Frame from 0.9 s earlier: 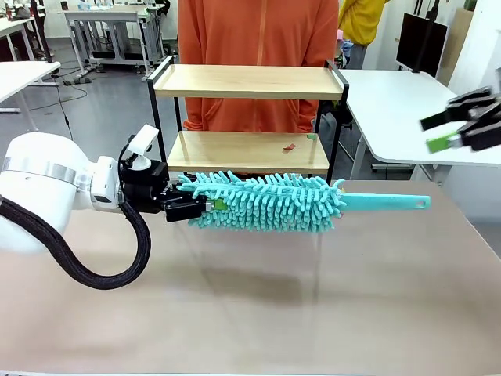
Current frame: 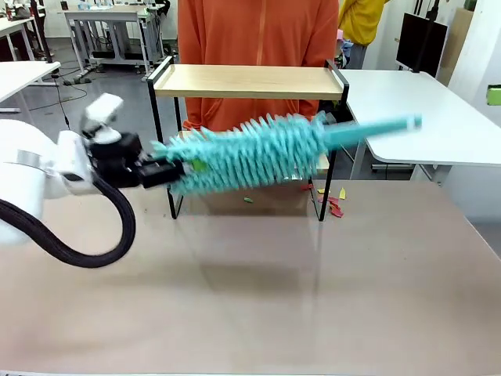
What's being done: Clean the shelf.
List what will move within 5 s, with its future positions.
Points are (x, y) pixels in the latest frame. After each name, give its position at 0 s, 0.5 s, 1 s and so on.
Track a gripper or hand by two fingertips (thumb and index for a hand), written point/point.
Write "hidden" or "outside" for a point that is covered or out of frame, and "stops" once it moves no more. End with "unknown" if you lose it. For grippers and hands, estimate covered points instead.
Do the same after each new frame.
turquoise microfiber duster: (266, 151) (128, 72) (19, 16) (29, 51) (39, 86) (49, 107) (54, 108) stops
human hand: outside outside outside outside outside outside outside (75, 73)/(91, 95) (88, 80)/(101, 97) (92, 78)/(104, 96) (94, 79)/(107, 96)
robot's left gripper: (215, 173)/(216, 168) (125, 45)/(125, 44) outside (26, 66)/(19, 67) (29, 110)/(22, 111) (32, 116)/(25, 117) (34, 117)/(27, 118) (34, 116)/(27, 118) (36, 116)/(27, 118) (26, 80)/(1, 93) outside

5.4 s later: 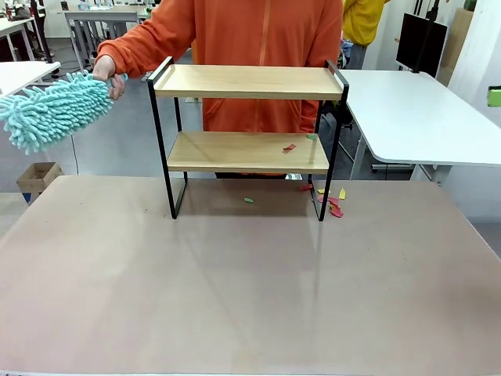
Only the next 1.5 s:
turquoise microfiber duster: (58, 110) (66, 116) (60, 120) (168, 126)
human hand: (95, 79)/(109, 96) (105, 85)/(118, 101) (102, 94)/(110, 104) (159, 113)/(166, 119)

